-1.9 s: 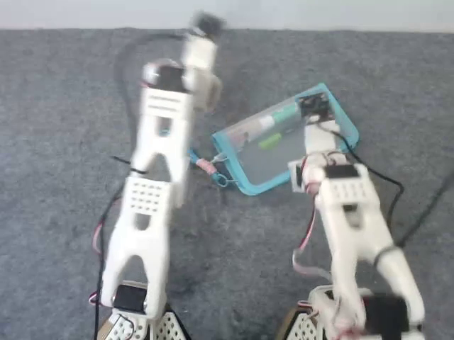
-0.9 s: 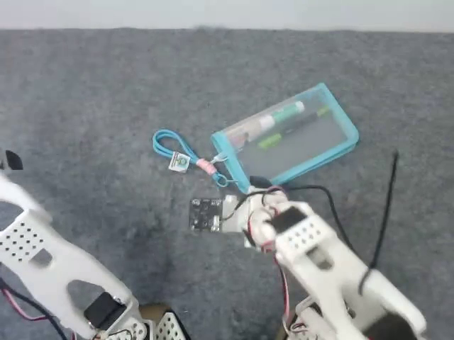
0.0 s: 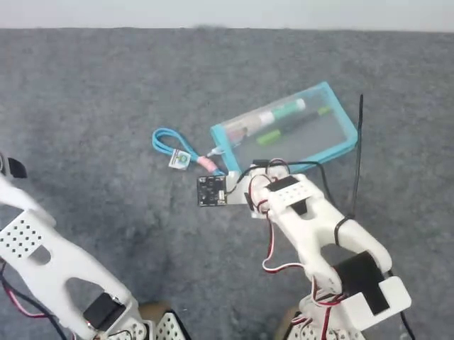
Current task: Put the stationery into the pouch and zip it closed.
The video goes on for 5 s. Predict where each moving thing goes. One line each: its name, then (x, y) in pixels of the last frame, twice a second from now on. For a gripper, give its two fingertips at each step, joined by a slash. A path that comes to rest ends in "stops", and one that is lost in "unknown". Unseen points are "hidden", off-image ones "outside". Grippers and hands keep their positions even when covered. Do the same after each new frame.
translucent zip pouch with blue trim: (284, 135) (284, 133) (284, 133) (284, 133) (285, 132) (285, 132) (285, 132) (285, 132) (285, 132) (288, 128) (289, 124)
right gripper: (249, 193)/(253, 161) (245, 188)/(251, 161) (242, 186)/(254, 159) (241, 183)/(250, 165) (236, 183)/(243, 171) (232, 180)/(239, 172) (226, 169)/(236, 161) (211, 166)/(225, 161) (202, 161)/(217, 162) (211, 154)/(222, 159) (220, 151)/(228, 155)

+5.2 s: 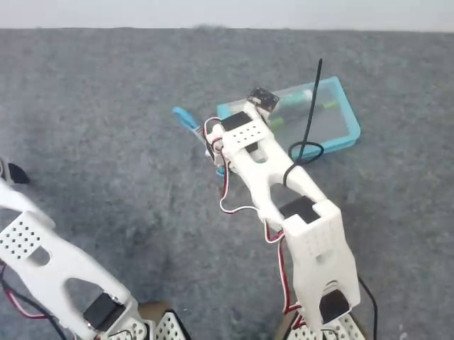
translucent zip pouch with blue trim: (289, 123) (287, 126) (285, 129) (285, 129) (285, 129) (285, 129) (285, 128) (285, 127) (285, 127) (285, 128) (279, 110)
left gripper: (4, 186)/(30, 182) (6, 180)/(32, 177) (13, 171)/(40, 168) (20, 167)/(48, 165) (18, 169)/(45, 167) (18, 170)/(45, 167) (16, 171)/(43, 169) (16, 171)/(43, 169) (16, 171)/(43, 169) (16, 171)/(43, 169) (20, 168)/(48, 166)
right gripper: (221, 151)/(228, 155) (222, 145)/(234, 146) (217, 139)/(236, 138) (205, 146)/(226, 151) (207, 144)/(226, 152) (202, 150)/(219, 158) (203, 153)/(216, 157) (205, 154)/(214, 152) (207, 154)/(213, 149) (210, 161)/(214, 154) (209, 127)/(215, 121)

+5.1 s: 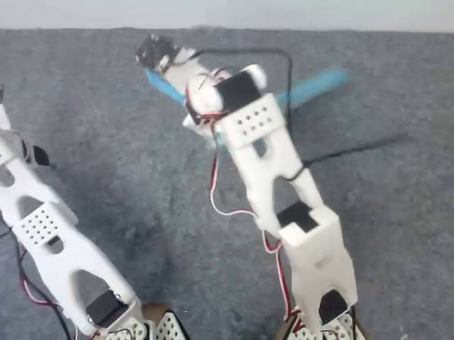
translucent zip pouch with blue trim: (278, 105) (265, 107) (252, 109) (324, 146) (327, 150) (311, 145) (293, 146) (285, 150) (258, 142) (218, 128) (186, 118)
left gripper: (21, 167)/(50, 165) (36, 120)/(68, 113) (50, 72)/(86, 61) (127, 41)/(170, 29) (172, 47)/(224, 42) (197, 109)/(250, 127) (222, 136)/(270, 168) (237, 130)/(287, 159) (228, 122)/(267, 142) (206, 117)/(228, 127) (189, 113)/(197, 115)
right gripper: (209, 118)/(216, 112) (255, 88)/(263, 83) (301, 57)/(310, 54) (354, 78)/(363, 76) (358, 81)/(366, 79) (327, 71)/(335, 69) (291, 84)/(299, 81) (277, 94)/(285, 90) (270, 104)/(284, 95) (261, 119)/(285, 101) (259, 145)/(288, 120)

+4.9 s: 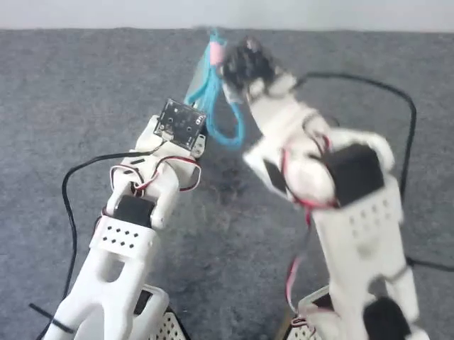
translucent zip pouch with blue trim: (186, 117) (188, 122) (191, 134) (191, 146) (187, 147) (186, 147) (186, 147) (193, 148) (205, 150) (216, 152) (216, 147)
left gripper: (189, 113)/(197, 115) (192, 113)/(200, 116) (194, 120)/(202, 125) (194, 129)/(201, 136) (195, 132)/(202, 140) (196, 133)/(202, 141) (196, 133)/(202, 141) (203, 134)/(209, 141) (215, 135)/(221, 142) (227, 136)/(233, 142) (224, 135)/(230, 141)
right gripper: (254, 131)/(285, 106) (291, 161)/(311, 143) (322, 135)/(339, 126) (311, 124)/(333, 114) (286, 117)/(318, 111) (258, 117)/(299, 106) (257, 109)/(296, 97) (267, 106)/(299, 96) (280, 109)/(302, 101) (292, 112)/(305, 106) (235, 131)/(245, 125)

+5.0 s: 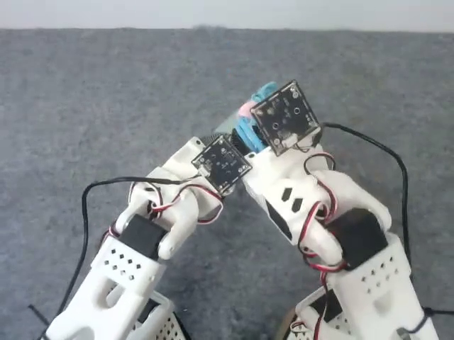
translucent zip pouch with blue trim: (216, 147) (200, 138) (188, 131) (177, 127) (193, 155) (194, 171) (185, 178) (180, 181) (177, 182) (175, 182) (172, 181)
left gripper: (224, 135)/(230, 141) (204, 127)/(212, 132) (188, 118)/(196, 122) (176, 106)/(185, 109) (204, 135)/(210, 143) (216, 158)/(219, 167) (215, 170)/(216, 180) (214, 174)/(215, 185) stops
right gripper: (235, 131)/(245, 125) (243, 160)/(252, 153) (240, 183)/(251, 172) (265, 182)/(280, 170) (302, 147)/(322, 134) (293, 159)/(337, 129) (282, 173)/(330, 126) (274, 182)/(320, 129) (268, 192)/(313, 137) (259, 193)/(301, 137) (247, 183)/(284, 127)

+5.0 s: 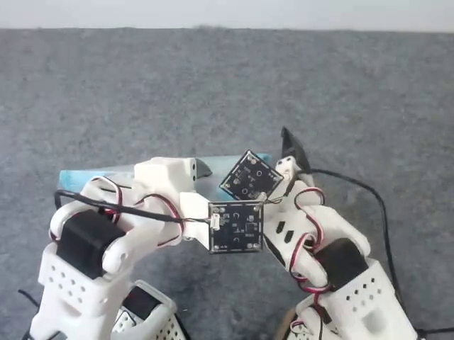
translucent zip pouch with blue trim: (172, 181) (177, 176) (192, 177) (197, 165) (206, 150) (224, 137) (228, 133) (230, 134) (230, 135) (227, 136) (223, 139)
left gripper: (212, 173)/(213, 183) (215, 173)/(216, 184) (215, 152)/(228, 181) (205, 133)/(235, 161) (175, 125)/(214, 138) (143, 116)/(187, 116) (129, 95)/(167, 71) (155, 78)/(193, 53) (191, 80)/(220, 60) (197, 82)/(217, 67) (194, 82)/(207, 73)
right gripper: (247, 183)/(284, 127) (253, 176)/(262, 167) (266, 181)/(275, 173) (260, 169)/(269, 162) (244, 138)/(253, 130) (232, 132)/(241, 124) (239, 125)/(248, 118) (241, 130)/(250, 123) (242, 132)/(252, 125) (250, 152)/(265, 139) (259, 176)/(281, 156)

